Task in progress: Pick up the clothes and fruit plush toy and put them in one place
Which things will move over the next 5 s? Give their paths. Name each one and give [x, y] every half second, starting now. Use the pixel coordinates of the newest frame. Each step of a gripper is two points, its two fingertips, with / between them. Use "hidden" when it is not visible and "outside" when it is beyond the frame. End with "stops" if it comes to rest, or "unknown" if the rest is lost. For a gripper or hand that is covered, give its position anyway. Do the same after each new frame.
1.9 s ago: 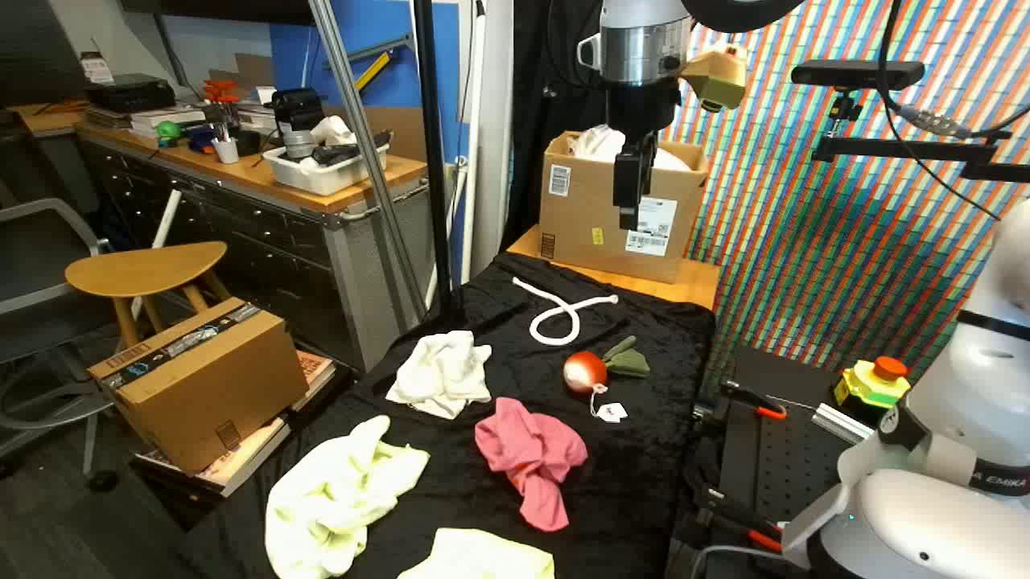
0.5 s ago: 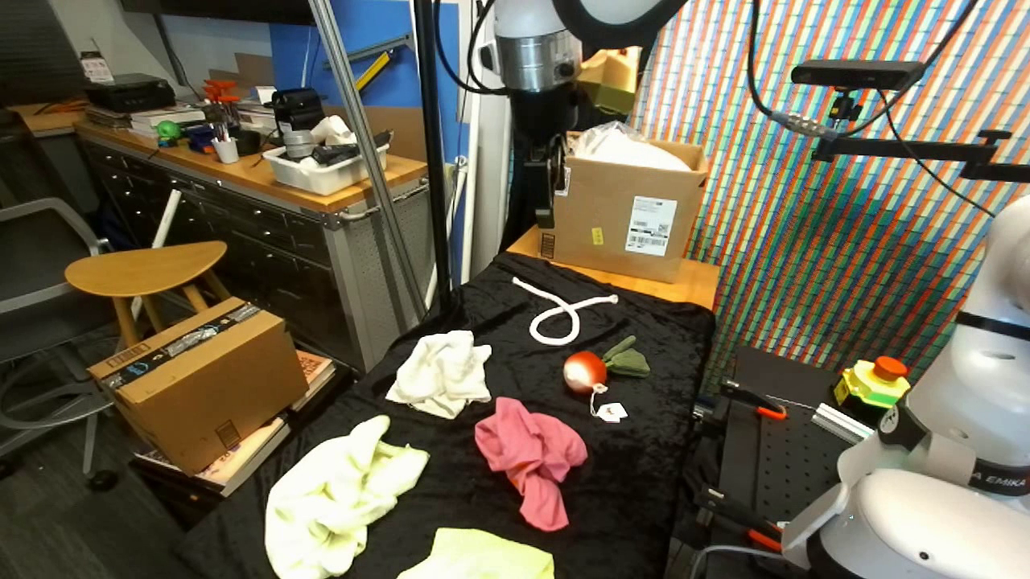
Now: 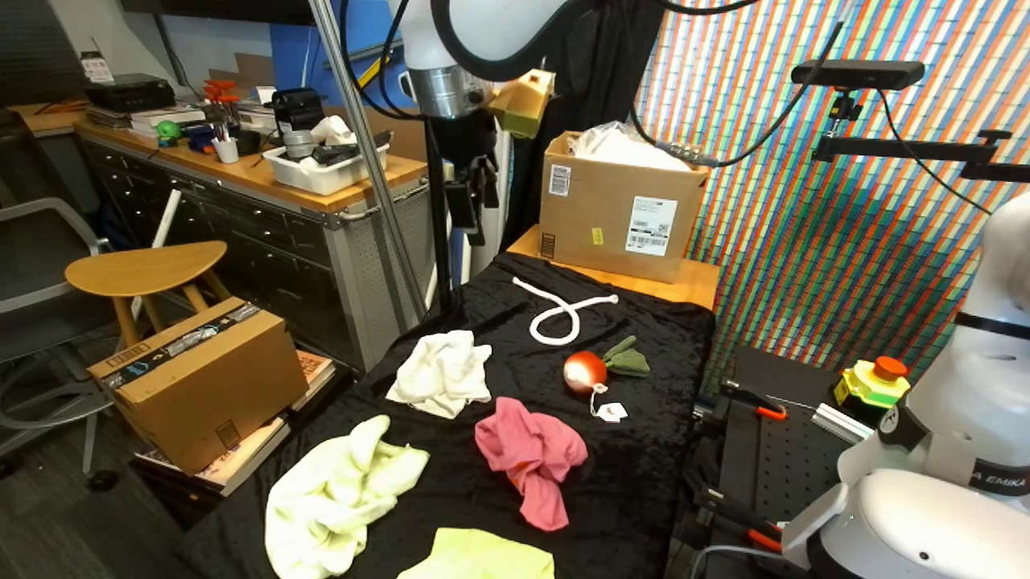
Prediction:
white cloth: [441, 373] [441, 373] [441, 373] [441, 373] [441, 373] [441, 374] [442, 376] [443, 374] [462, 339] [498, 306] [541, 290]
gripper: [491, 206]/[479, 241] [480, 250]/[467, 284] [469, 293]/[448, 326] [472, 325]/[443, 357] [464, 332]/[431, 359] [469, 334]/[436, 361] [465, 349]/[448, 365] [457, 351]/[453, 356] [468, 306]/[464, 310] [515, 264]/[511, 267] [558, 258]/[553, 260]

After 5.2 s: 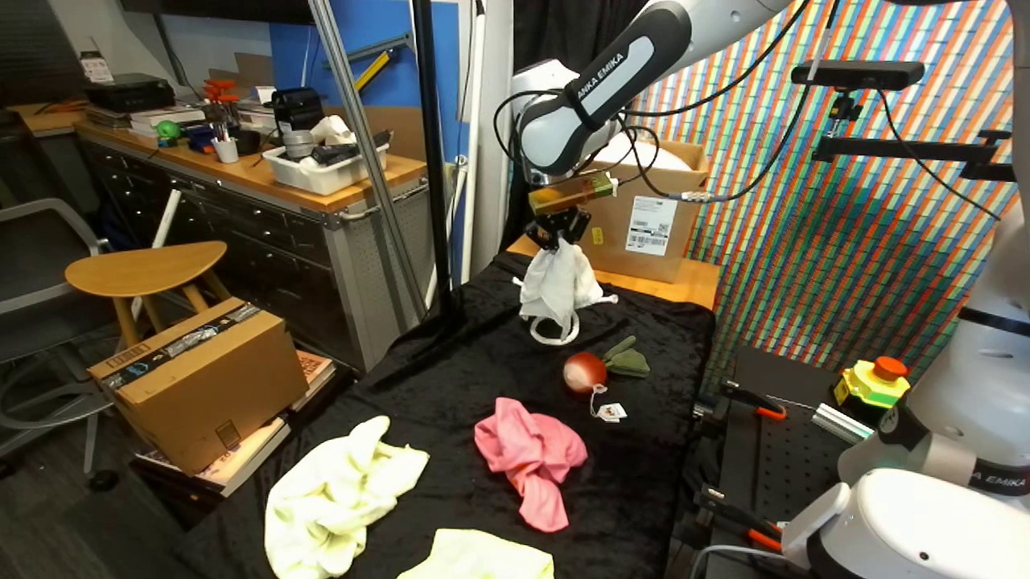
white cloth: [558, 283] [561, 321] stops
gripper: [567, 260]/[562, 261] [581, 267]/[564, 271] [580, 261]/[542, 272] [519, 263]/[479, 288] [451, 307]/[415, 344] [411, 365]/[386, 411] [358, 404]/[342, 458] [339, 458]/[326, 517] [353, 475]/[347, 535] [347, 466]/[341, 528] [346, 479]/[342, 509]

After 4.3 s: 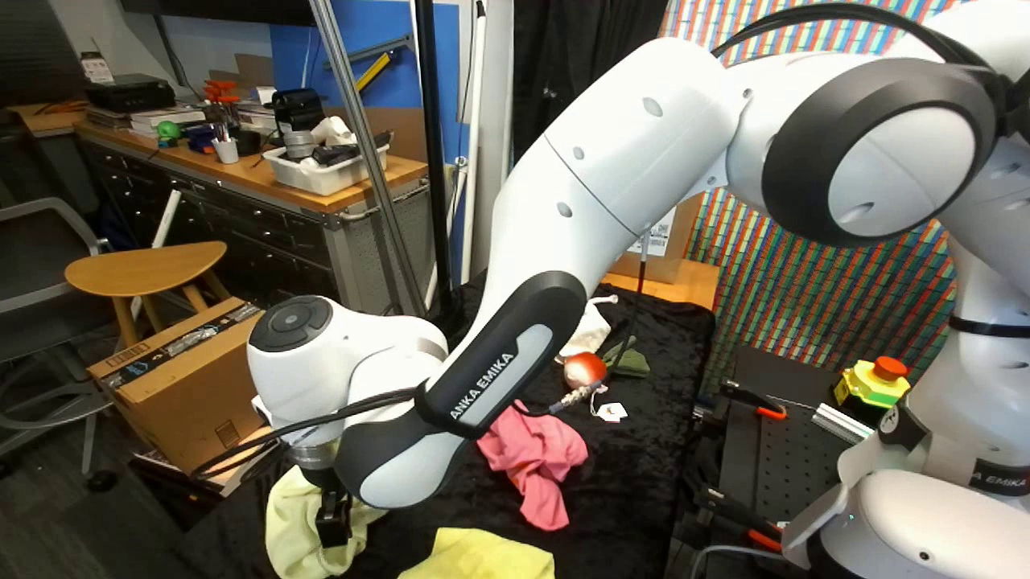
pale yellow-green cloth: [336, 500] [332, 500] [328, 499] [339, 481] [382, 428] [425, 375] [489, 353] [533, 331] [554, 311] [563, 300] [568, 314]
gripper: [350, 469]/[344, 530] [345, 474]/[340, 516] [348, 486]/[347, 492] [336, 450]/[335, 454] [360, 359]/[358, 362] [436, 322]/[434, 324] [515, 310]/[512, 311] [557, 292]/[554, 292] [577, 272]/[574, 272] [580, 250]/[577, 249] [590, 248]/[573, 245]

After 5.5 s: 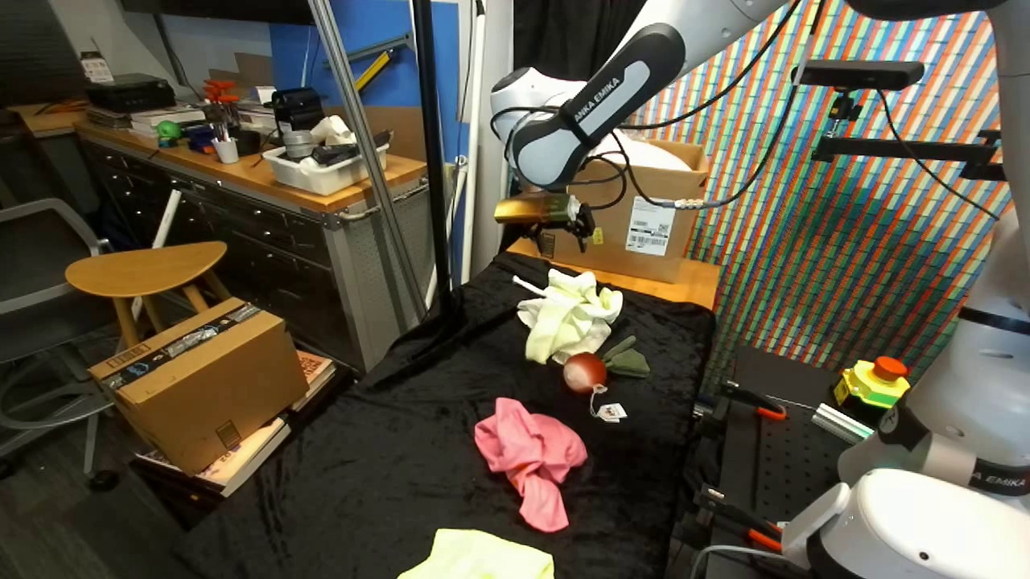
red fruit plush toy with green leaves: [602, 368] [602, 368] [602, 368] [602, 368] [602, 368] [602, 368] [603, 367] [605, 363] [608, 363] [607, 360] [592, 345]
gripper: [583, 249]/[546, 250] [573, 278]/[530, 288] [592, 317]/[549, 333] [606, 348]/[565, 367] [609, 365]/[572, 386] [606, 368]/[569, 387] [606, 367]/[569, 386] [607, 360]/[570, 378] [600, 361]/[578, 372] [593, 363]/[586, 366] [577, 340]/[571, 342]

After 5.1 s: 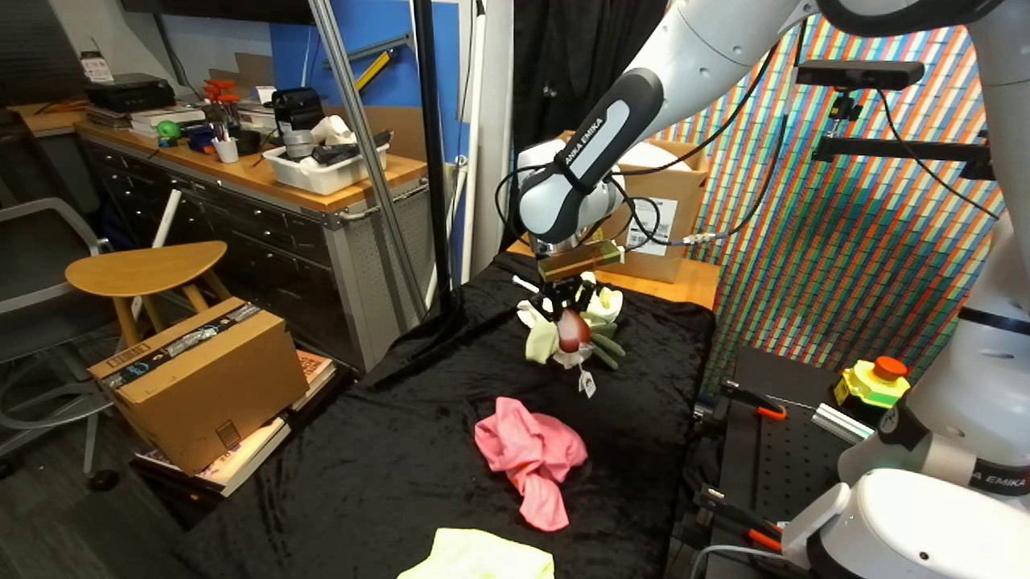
red fruit plush toy with green leaves: [586, 339] [556, 319] [527, 306] [519, 293] [513, 273] [519, 287] [536, 320] [551, 325] [556, 322] [562, 322] [562, 330]
gripper: [573, 331]/[566, 333] [543, 307]/[537, 308] [517, 291]/[510, 291] [512, 276]/[505, 276] [508, 260]/[502, 259] [515, 276]/[509, 276] [538, 324]/[532, 325] [551, 328]/[545, 328] [561, 327]/[540, 328] [571, 323]/[533, 326] [566, 315]/[526, 320]

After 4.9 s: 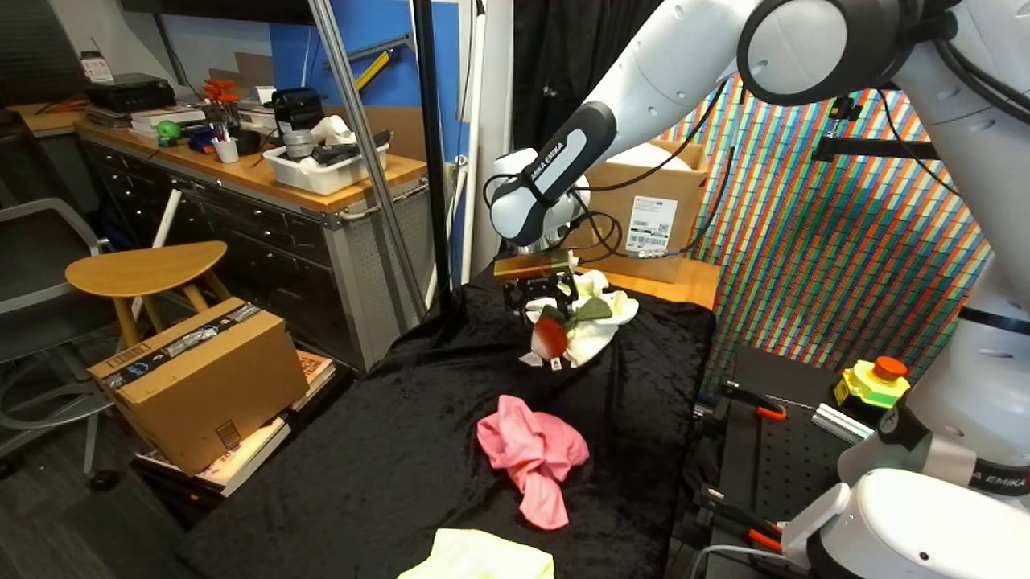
gripper: [567, 318]/[528, 323] [562, 297]/[520, 305] [550, 302]/[509, 320] [523, 335]/[489, 366] [522, 365]/[494, 400] [533, 380]/[499, 412] [534, 394]/[498, 426] [536, 412]/[499, 445] [548, 415]/[512, 450] [549, 423]/[520, 453] [542, 433]/[533, 442]

